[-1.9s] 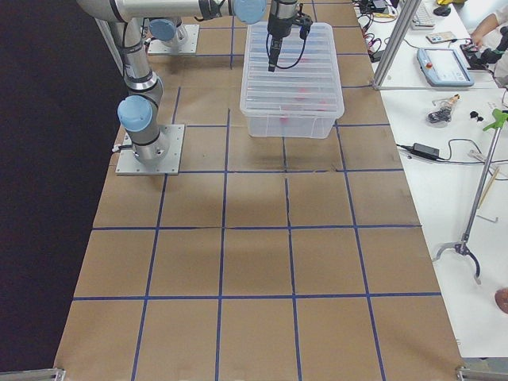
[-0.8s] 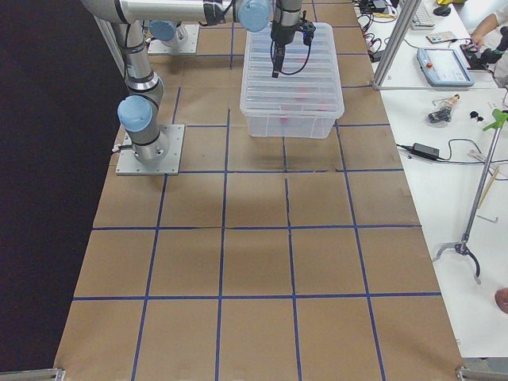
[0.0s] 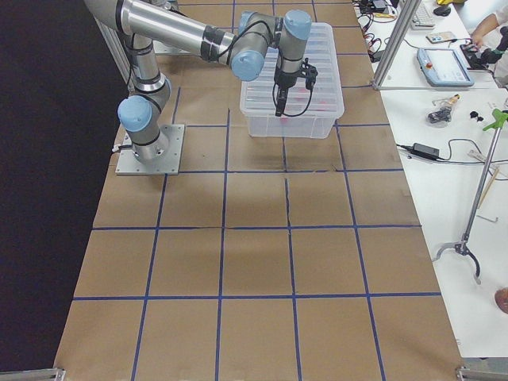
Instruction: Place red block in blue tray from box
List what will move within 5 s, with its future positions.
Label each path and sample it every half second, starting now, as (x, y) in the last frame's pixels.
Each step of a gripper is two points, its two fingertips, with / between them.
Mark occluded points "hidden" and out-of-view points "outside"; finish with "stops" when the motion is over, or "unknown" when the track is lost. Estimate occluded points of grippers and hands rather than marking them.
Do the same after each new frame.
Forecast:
clear plastic box lid: (292, 69) (292, 69) (293, 70) (294, 71) (293, 83) (293, 92) (294, 98) (294, 102) stops
robot's left gripper: outside outside outside outside outside (287, 0)/(269, 3) (292, 23)/(273, 25) (291, 39)/(273, 40) (292, 51)/(275, 51) (292, 60)/(276, 60) (287, 62)/(280, 62)
robot's right gripper: (279, 104)/(276, 122) (277, 108)/(275, 125) (279, 112)/(278, 129) (282, 117)/(283, 135) (281, 132)/(282, 151) (279, 147)/(282, 167) (281, 155)/(284, 175) (288, 137)/(290, 157) (289, 94)/(287, 111) (285, 58)/(282, 76) (281, 50)/(279, 66)

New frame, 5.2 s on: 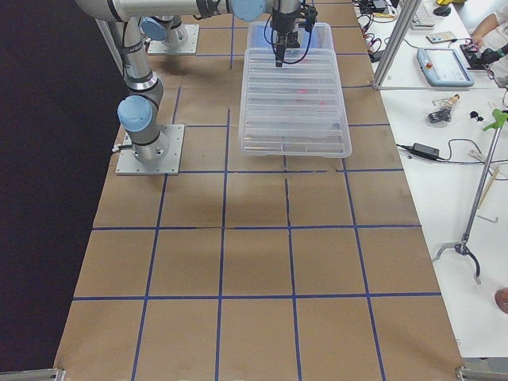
clear plastic box lid: (294, 102) (294, 102) (294, 102) (294, 102) (294, 102) (294, 102) (294, 102) (294, 97) (293, 88) (293, 78) (292, 73)
robot's left gripper: (287, 60)/(281, 60) (289, 36)/(282, 36) (288, 6)/(282, 7) (285, 12)/(278, 11) (284, 28)/(278, 28) (283, 32)/(277, 31) (282, 34)/(276, 33) (290, 24)/(274, 23) outside outside outside
robot's right gripper: (281, 49)/(278, 66) (280, 50)/(278, 66) (282, 51)/(280, 67) (285, 64)/(285, 82) (287, 108)/(289, 129) (287, 162)/(289, 185) (281, 168)/(282, 190) (283, 155)/(283, 176) (278, 142)/(277, 163) (278, 129)/(278, 149) (279, 120)/(279, 139)

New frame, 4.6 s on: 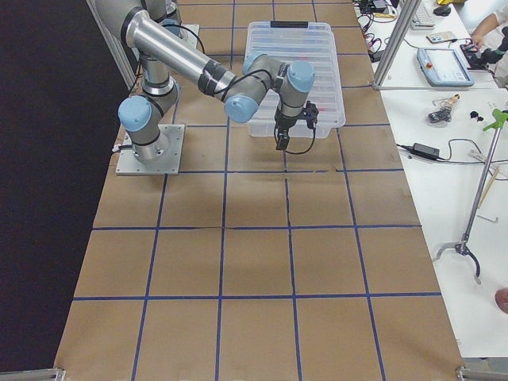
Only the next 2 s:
robot's right gripper: (278, 128)/(278, 148) (279, 119)/(279, 138) (286, 110)/(287, 129) (288, 77)/(288, 95) (284, 55)/(283, 72)

